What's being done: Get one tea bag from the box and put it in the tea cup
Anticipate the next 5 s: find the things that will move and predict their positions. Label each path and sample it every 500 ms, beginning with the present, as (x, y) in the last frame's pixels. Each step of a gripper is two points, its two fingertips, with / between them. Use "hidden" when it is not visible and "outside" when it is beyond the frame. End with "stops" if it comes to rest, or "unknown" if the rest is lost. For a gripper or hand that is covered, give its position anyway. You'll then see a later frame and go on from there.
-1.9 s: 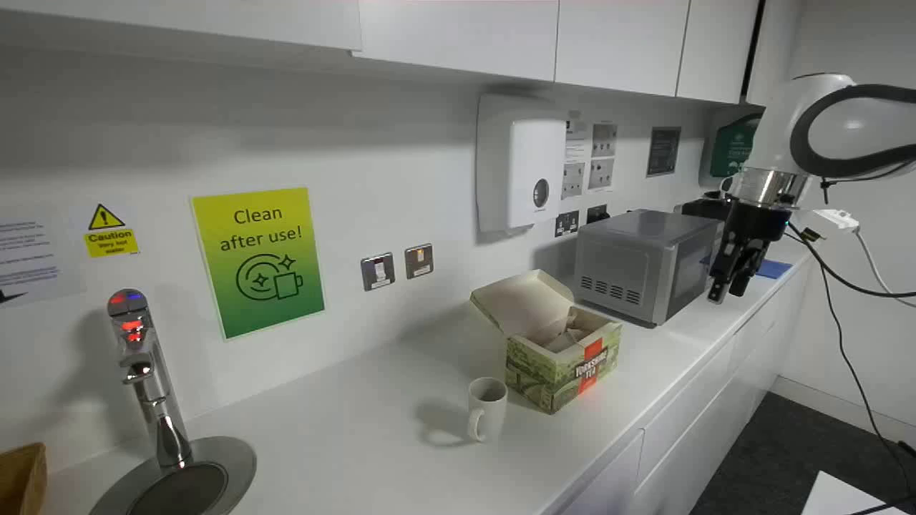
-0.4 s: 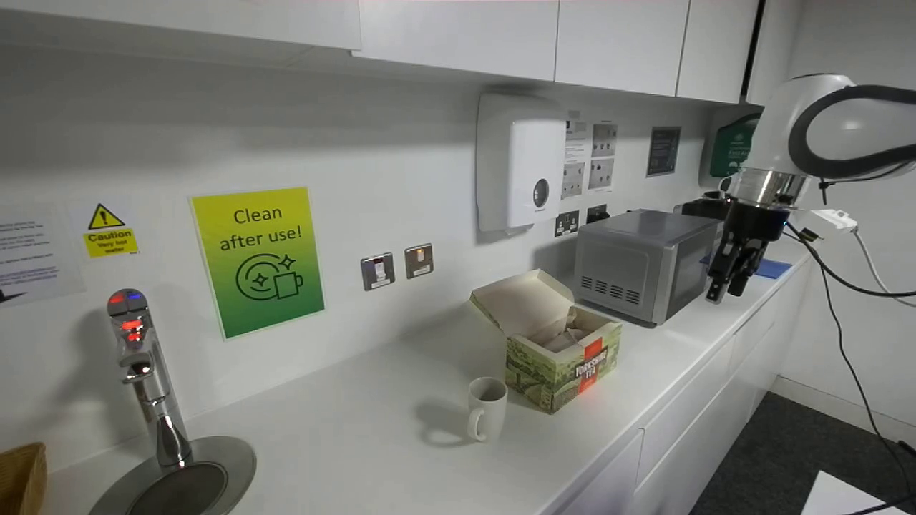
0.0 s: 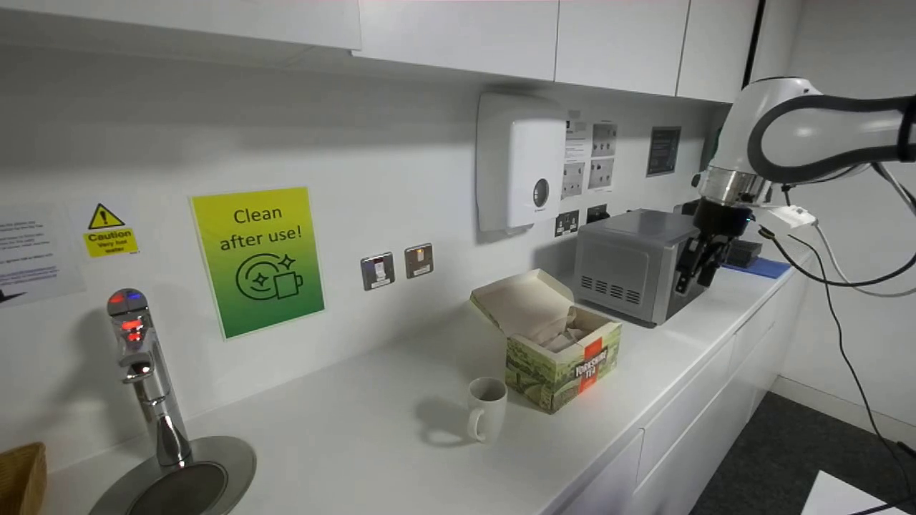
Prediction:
gripper: (700, 284)/(679, 294) (663, 272)/(643, 284) (634, 272)/(615, 284) (631, 275)/(612, 286) (610, 305)/(591, 315) (595, 313)/(576, 323) (583, 320)/(564, 329) (583, 324)/(565, 333) (581, 329)/(563, 337) (577, 341)/(563, 348) (569, 346)/(566, 347)

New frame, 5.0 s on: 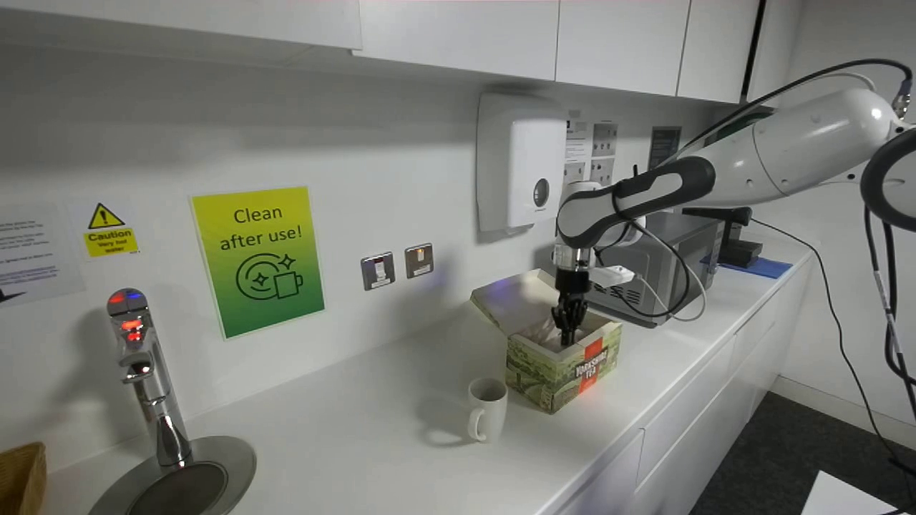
white tea bag: (561, 343) (554, 338) (547, 333) (539, 329) (529, 331) (519, 333) (511, 348) (507, 356) (502, 360) (498, 364) (490, 363)
gripper: (569, 346)/(566, 347) (564, 342)/(563, 342) (549, 333)/(548, 333) (541, 315)/(541, 316) (530, 308)/(530, 308) (524, 321)/(524, 321) (518, 337)/(518, 337) (512, 346)/(512, 347) (509, 347)/(509, 348) (503, 356)/(503, 357) (491, 357)/(491, 358)

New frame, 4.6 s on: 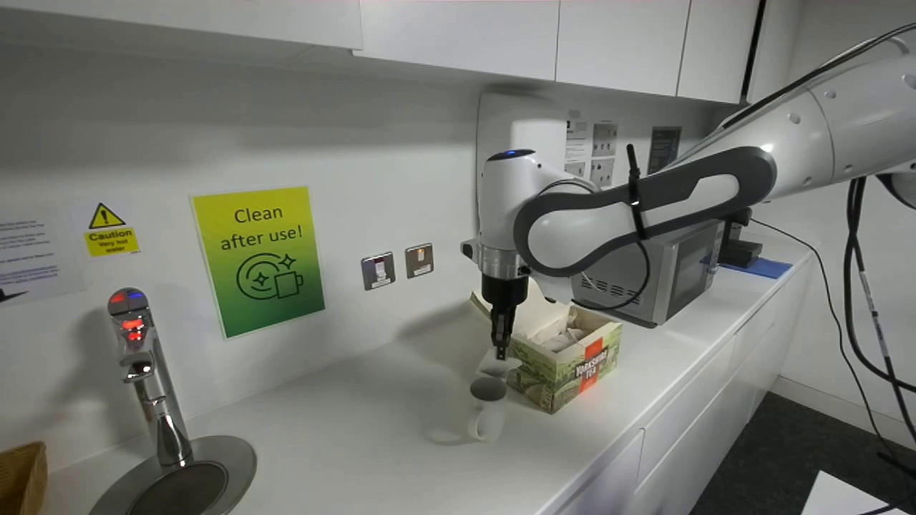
white tea bag: (497, 365) (489, 363) (481, 361) (478, 360) (479, 362) (480, 368) (481, 375) stops
gripper: (501, 357)/(501, 357) (489, 356)/(489, 357) (482, 349)/(482, 349) (483, 347)/(483, 348) (484, 350)/(484, 350) (484, 359)/(484, 359) (485, 365)/(485, 366) (487, 368)/(487, 368) (491, 367)/(491, 368) (494, 360)/(493, 370) (499, 349)/(494, 377)

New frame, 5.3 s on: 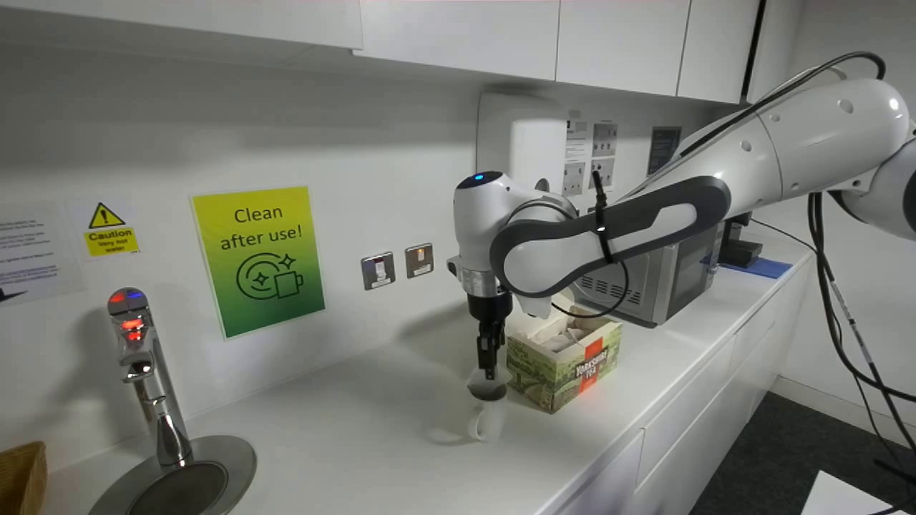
gripper: (498, 344)/(491, 377) (495, 353)/(491, 373) (494, 365)/(494, 365) (497, 365)/(497, 365) (501, 370)/(501, 370) (502, 375)/(502, 375) (502, 384)/(502, 385) (503, 388)/(503, 388) (504, 387)/(502, 392) (503, 372)/(498, 397) (499, 352)/(492, 386)

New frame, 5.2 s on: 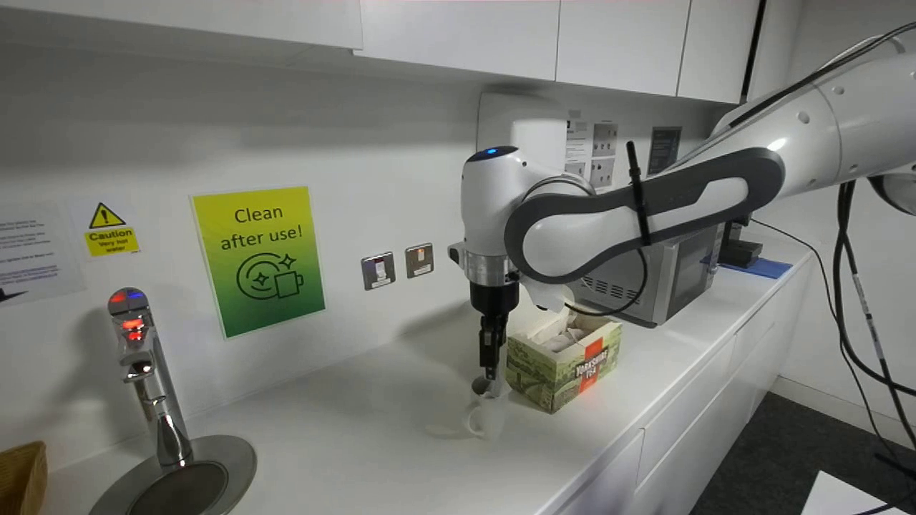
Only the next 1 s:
gripper: (498, 342)/(491, 376) (530, 302)/(524, 334) (566, 283)/(562, 313)

